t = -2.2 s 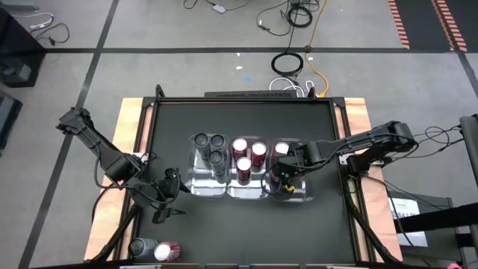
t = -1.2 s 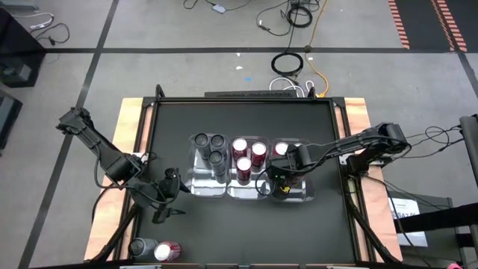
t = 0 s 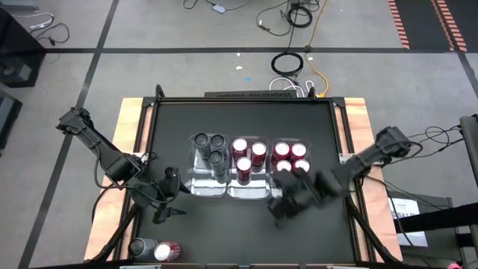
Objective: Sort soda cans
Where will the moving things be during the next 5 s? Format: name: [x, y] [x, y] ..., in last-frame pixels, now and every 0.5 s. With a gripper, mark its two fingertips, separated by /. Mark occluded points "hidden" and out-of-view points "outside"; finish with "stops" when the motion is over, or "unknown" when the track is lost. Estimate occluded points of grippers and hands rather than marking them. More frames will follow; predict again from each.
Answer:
maroon soda can: [168, 251] [168, 251] [168, 251] [168, 251] [168, 251] [168, 251] hidden hidden hidden [200, 235] [218, 216]
robot's left gripper: [191, 194]/[186, 214] [194, 187]/[194, 205] [187, 195]/[194, 213] [185, 215]/[195, 232] [183, 225]/[189, 245] [175, 237]/[177, 259] [173, 241]/[173, 263] [171, 242]/[171, 264] [171, 244]/[172, 262] [185, 234]/[188, 251] [226, 187]/[230, 204]
robot's right gripper: [267, 198]/[280, 182] [260, 237]/[270, 219] [277, 245]/[286, 225] [297, 263]/[303, 240] [294, 268]/[301, 249] outside/[299, 255] [288, 268]/[298, 254] [289, 268]/[298, 254] [289, 268]/[298, 254] [288, 268]/[297, 252] [283, 265]/[292, 247]

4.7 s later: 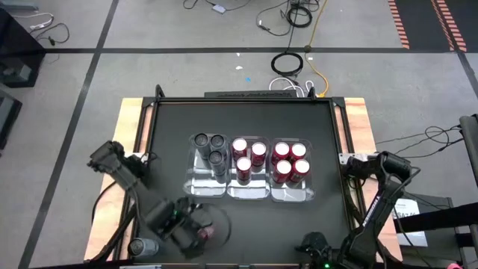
maroon soda can: [200, 235] [229, 204] [258, 174] stops
robot's left gripper: [200, 220]/[204, 238] [238, 172]/[242, 188] [256, 165]/[258, 180] [257, 165]/[259, 180] [254, 163]/[258, 177] [258, 159]/[262, 175] [256, 161]/[261, 178] [249, 156]/[258, 171] [208, 177]/[216, 195] [169, 215]/[178, 234] [141, 236]/[151, 253]
robot's right gripper: [287, 268]/[295, 250] [283, 264]/[291, 246] [279, 260]/[288, 242] [276, 257]/[286, 239] [276, 257]/[286, 239] [276, 258]/[285, 240] [276, 259]/[285, 241] [275, 261]/[284, 243] [275, 260]/[284, 242] [266, 244]/[278, 228] [259, 238]/[273, 224]

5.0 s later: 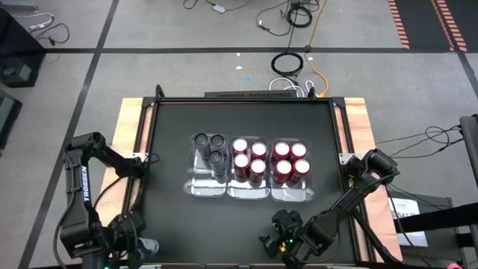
slim silver soda can: [143, 247] [143, 247] [143, 247] [143, 247] [143, 247] [143, 247] [143, 247] [146, 243] [162, 222] [177, 189] [190, 170]
robot's left gripper: [141, 236]/[151, 253] [144, 236]/[152, 255] [140, 233]/[149, 252] [137, 236]/[145, 256] [133, 238]/[140, 258] [137, 237]/[145, 256] [138, 241]/[143, 256] [140, 241]/[146, 254] [152, 221]/[160, 231] [168, 181]/[176, 189] [180, 154]/[184, 167]
robot's right gripper: [259, 238]/[273, 224] [259, 238]/[272, 224] [258, 240]/[271, 226] [258, 240]/[271, 226] [258, 240]/[271, 227] [258, 240]/[271, 226] [258, 240]/[271, 226] [258, 240]/[271, 226] [258, 241]/[270, 225] [256, 233]/[267, 216] [250, 219]/[265, 207]

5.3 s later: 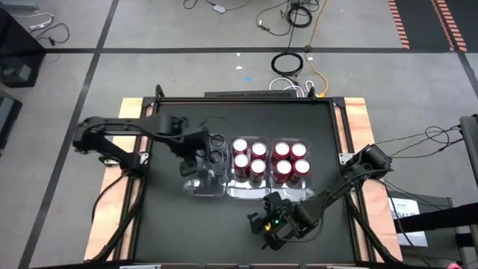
robot's left gripper: [190, 151]/[193, 164] [200, 155]/[201, 168] [203, 154]/[205, 167] [202, 153]/[205, 169] [192, 150]/[198, 166] [187, 148]/[191, 164] [195, 161]/[193, 179] [195, 162]/[192, 180] [186, 152]/[183, 171] [188, 154]/[186, 172] [189, 154]/[186, 172]
robot's right gripper: [248, 215]/[264, 208] [247, 217]/[262, 212] [246, 217]/[262, 212] [246, 217]/[262, 212] [247, 219]/[262, 210] [270, 225]/[271, 201] [292, 203]/[293, 179] [301, 200]/[298, 180] [308, 182]/[306, 162] [311, 177]/[309, 157] [311, 176]/[310, 157]

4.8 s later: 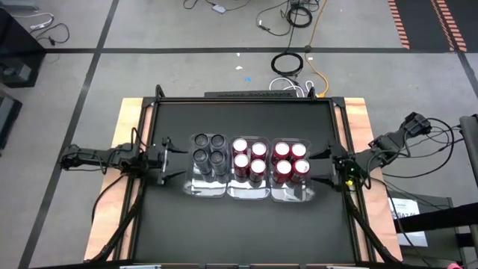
robot's right gripper: [310, 178]/[309, 159] [310, 175]/[308, 156] [305, 172]/[303, 155] [305, 167]/[302, 148] [302, 171]/[299, 151] stops

